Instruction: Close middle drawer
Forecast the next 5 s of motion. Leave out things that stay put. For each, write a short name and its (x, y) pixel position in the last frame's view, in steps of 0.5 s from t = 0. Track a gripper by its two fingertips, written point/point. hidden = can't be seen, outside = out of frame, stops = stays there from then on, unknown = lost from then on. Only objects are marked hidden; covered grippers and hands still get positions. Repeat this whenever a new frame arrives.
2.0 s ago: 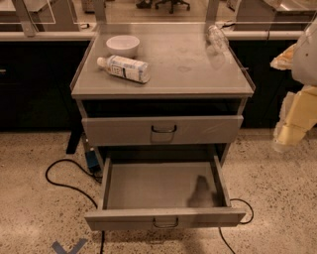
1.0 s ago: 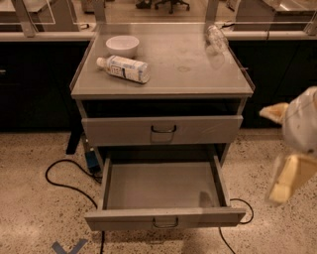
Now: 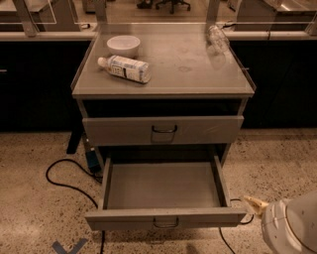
robot gripper: (242, 198)/(258, 252) (231, 201)/(246, 252) (226, 215)/(238, 252) (225, 222)/(235, 252) (225, 224)/(236, 252) (222, 239)/(233, 252) (219, 252)/(230, 252) (213, 252)/(225, 252) (198, 248)/(212, 252) (190, 242)/(204, 252) (190, 243)/(204, 252)

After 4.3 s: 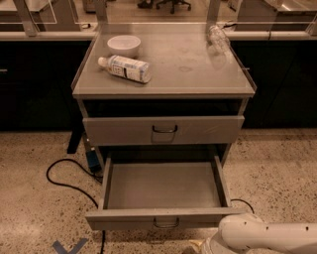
gray drawer with metal handle: (164, 191) (164, 191) (164, 191) (164, 191) (164, 191) (164, 191) (163, 190) (163, 186) stops
robot gripper: (190, 242)/(204, 252) (190, 243)/(204, 252) (190, 244)/(203, 252) (191, 246)/(202, 252) (192, 250)/(200, 252) (192, 250)/(197, 252) (197, 232)/(201, 238) (210, 207)/(213, 213) (220, 198)/(222, 203) (221, 200)/(223, 206) (219, 201)/(221, 206)

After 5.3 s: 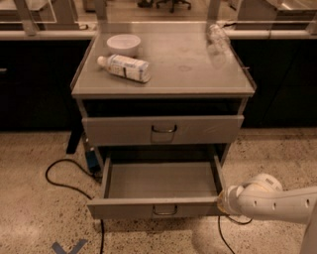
gray drawer with metal handle: (163, 183) (163, 181) (163, 179) (163, 175) (162, 172) (162, 169) (162, 163) (161, 158) (161, 155) (161, 152) (161, 151)
robot gripper: (217, 201)/(219, 206) (216, 200)/(218, 205) (216, 200)/(218, 205) (213, 195)/(215, 200) (210, 190)/(212, 195) (207, 185)/(209, 189) (202, 178)/(204, 183) (198, 171)/(200, 176) (197, 166)/(199, 171) (196, 161)/(198, 165) (196, 160)/(198, 164)

